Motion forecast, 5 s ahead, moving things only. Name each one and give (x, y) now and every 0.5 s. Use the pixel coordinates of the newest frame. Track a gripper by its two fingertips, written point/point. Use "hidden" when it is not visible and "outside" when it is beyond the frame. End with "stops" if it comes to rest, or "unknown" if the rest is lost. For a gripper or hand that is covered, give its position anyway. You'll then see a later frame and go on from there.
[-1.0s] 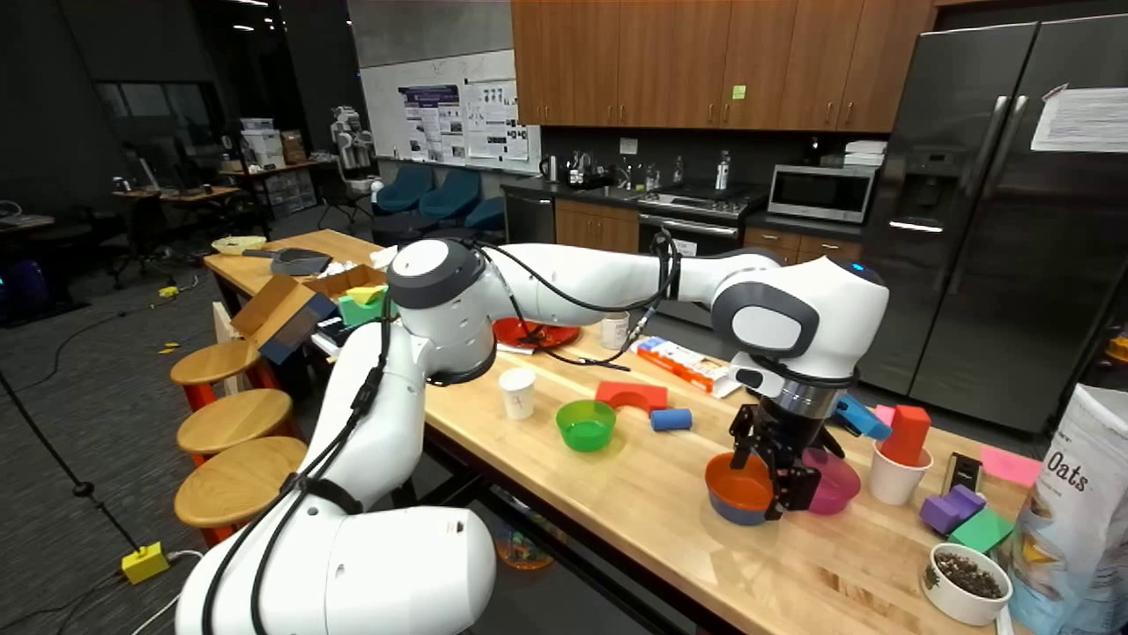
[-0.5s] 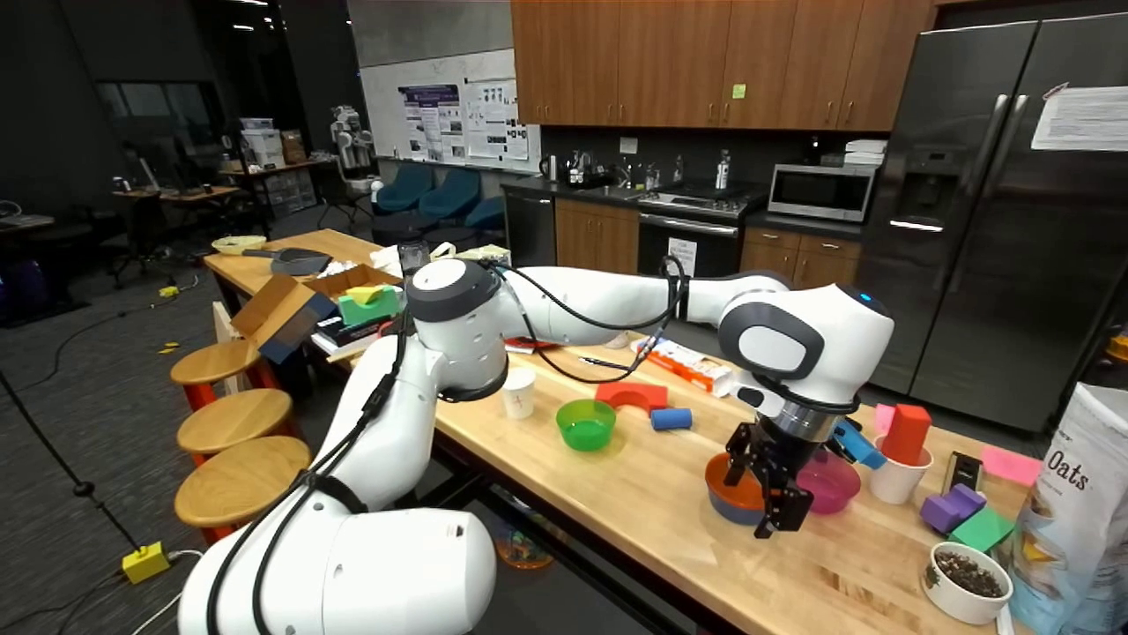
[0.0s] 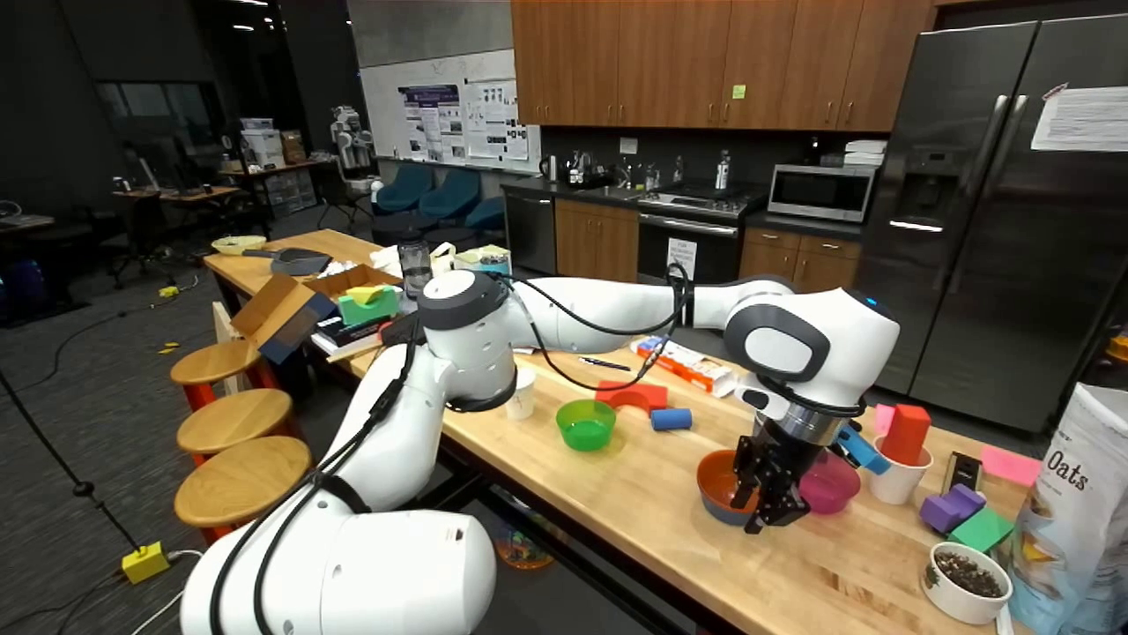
orange bowl: (735, 482) (727, 491) (728, 492) (753, 471) (760, 434) (708, 421) (688, 441) (670, 463) (665, 471) stops
blue bowl: (737, 492) (728, 502) (730, 503) (736, 503) (737, 503) (737, 503) (743, 506) (749, 509) (760, 513) stops
gripper: (735, 507)/(750, 532) (742, 518)/(743, 518) (745, 513)/(746, 514) (770, 485)/(771, 486) (779, 443)/(780, 444) (736, 427)/(737, 427) (706, 459)/(707, 460) (688, 483)/(694, 487) (699, 473)/(733, 492) (708, 436)/(768, 456) (686, 401)/(748, 407)

